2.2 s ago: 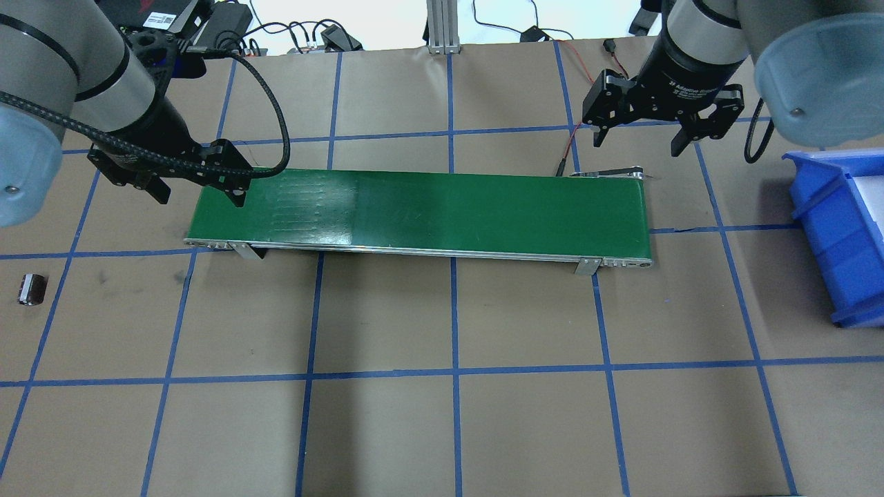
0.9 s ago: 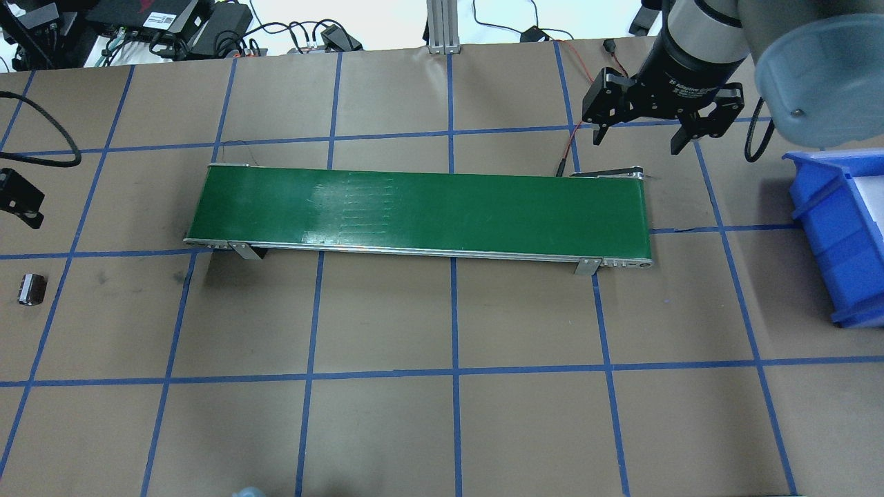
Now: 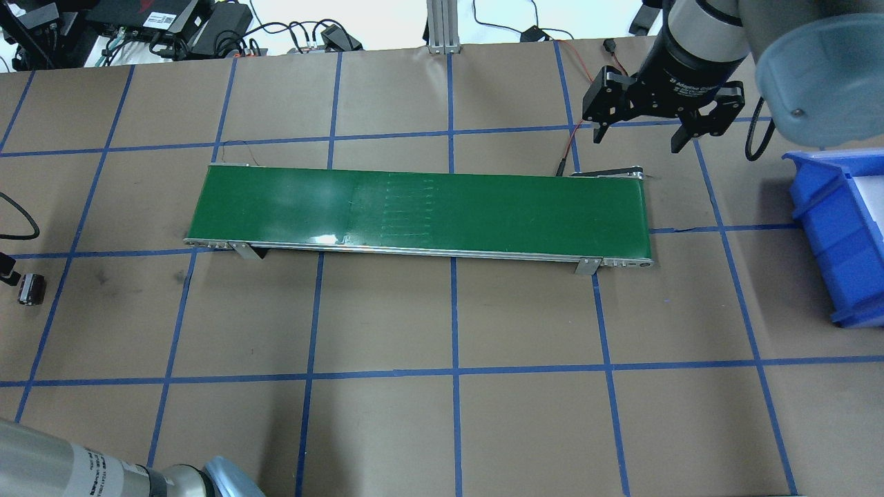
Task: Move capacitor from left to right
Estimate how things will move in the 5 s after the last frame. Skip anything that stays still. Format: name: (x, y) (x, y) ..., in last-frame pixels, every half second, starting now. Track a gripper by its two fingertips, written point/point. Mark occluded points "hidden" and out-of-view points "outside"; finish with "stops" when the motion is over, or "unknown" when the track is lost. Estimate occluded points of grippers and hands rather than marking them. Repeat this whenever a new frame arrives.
black capacitor: (32, 289) (32, 289) (31, 289) (31, 289) (12, 278) (29, 244) (111, 214) (192, 190) (208, 192) (223, 195) (244, 199)
robot's left gripper: outside/(10, 280) outside/(34, 295) outside/(44, 298) (16, 305)/(36, 302) outside/(16, 289) (59, 223)/(76, 226) (159, 188)/(173, 193) (186, 196)/(201, 198) (200, 199)/(215, 200) (200, 201)/(223, 203) (170, 184)/(218, 189)
robot's right gripper: (599, 137)/(670, 147) (599, 137)/(670, 147) (599, 137)/(670, 146) (599, 137)/(671, 146) (601, 137)/(672, 146) (601, 137)/(673, 146) (600, 137)/(672, 146) (600, 137)/(672, 146) (602, 137)/(674, 145) (598, 140)/(667, 148) (584, 161)/(646, 168)

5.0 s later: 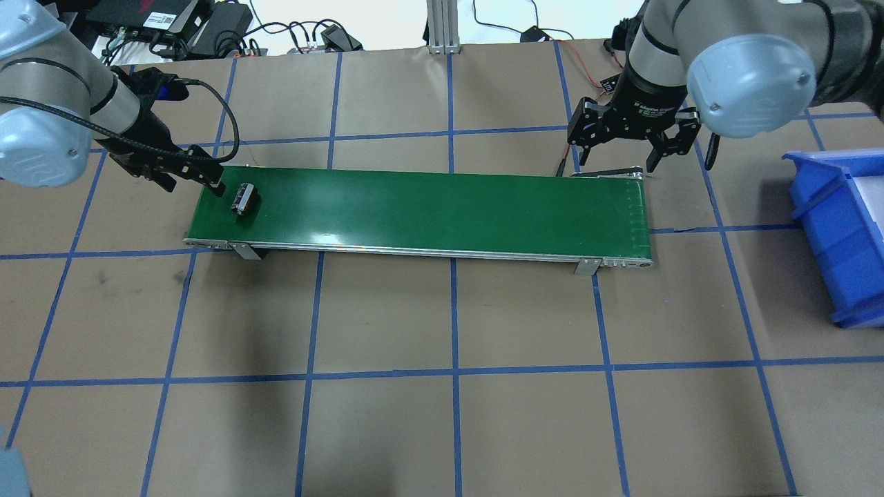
black capacitor: (245, 199) (263, 200) (284, 201) (308, 202) (334, 203) (358, 204) (380, 205) (403, 207) (425, 207) (448, 207) (475, 208)
robot's left gripper: (169, 183)/(217, 187) (149, 164)/(212, 170) (141, 193)/(207, 198) (140, 200)/(207, 203) stops
robot's right gripper: (584, 162)/(645, 169) (571, 183)/(626, 189) (555, 208)/(608, 209) (552, 209)/(604, 210) (552, 209)/(604, 210) (553, 208)/(605, 210) (551, 208)/(603, 211) (541, 203)/(593, 208) (535, 202)/(586, 208) (529, 195)/(580, 204) (517, 193)/(567, 203)

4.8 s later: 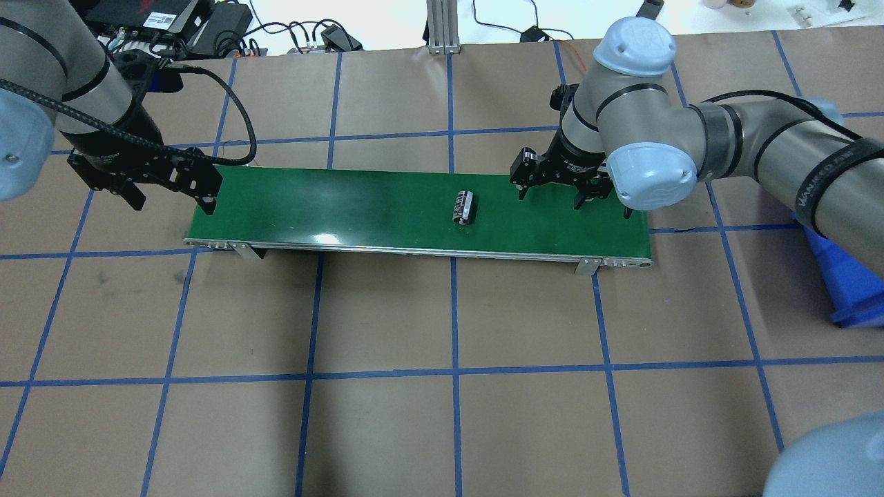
black capacitor: (464, 207) (488, 208) (512, 208) (534, 209) (560, 206) (642, 166) (805, 155) hidden hidden hidden hidden
robot's right gripper: (525, 194)/(575, 203) (509, 194)/(559, 206) (506, 200)/(554, 210) (519, 207)/(561, 213) (545, 214)/(564, 215) (621, 171)/(642, 171) (812, 161)/(834, 156) outside outside outside (788, 144)/(858, 130)

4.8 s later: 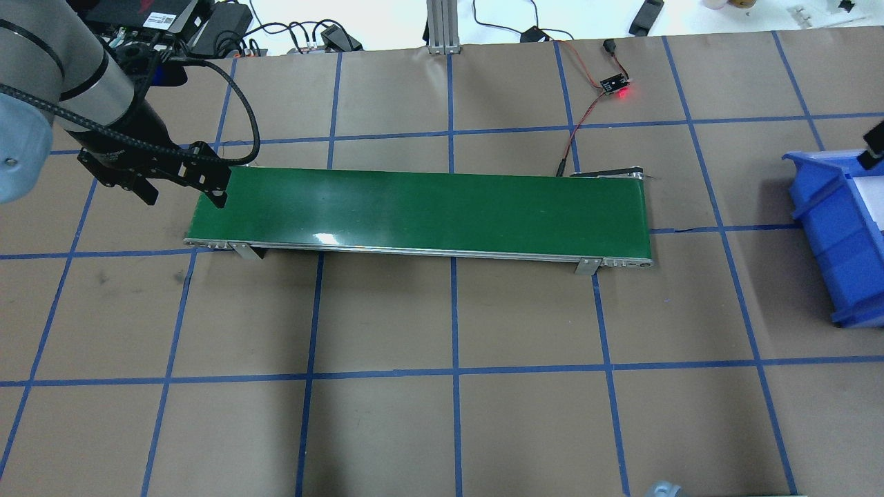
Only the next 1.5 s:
robot's left gripper: (157, 199)/(221, 202) (168, 198)/(231, 200) (185, 196)/(249, 201) (178, 197)/(242, 204)
robot's right gripper: (867, 162)/outside (676, 148)/(751, 139) (601, 165)/(677, 160) (599, 163)/(676, 158)

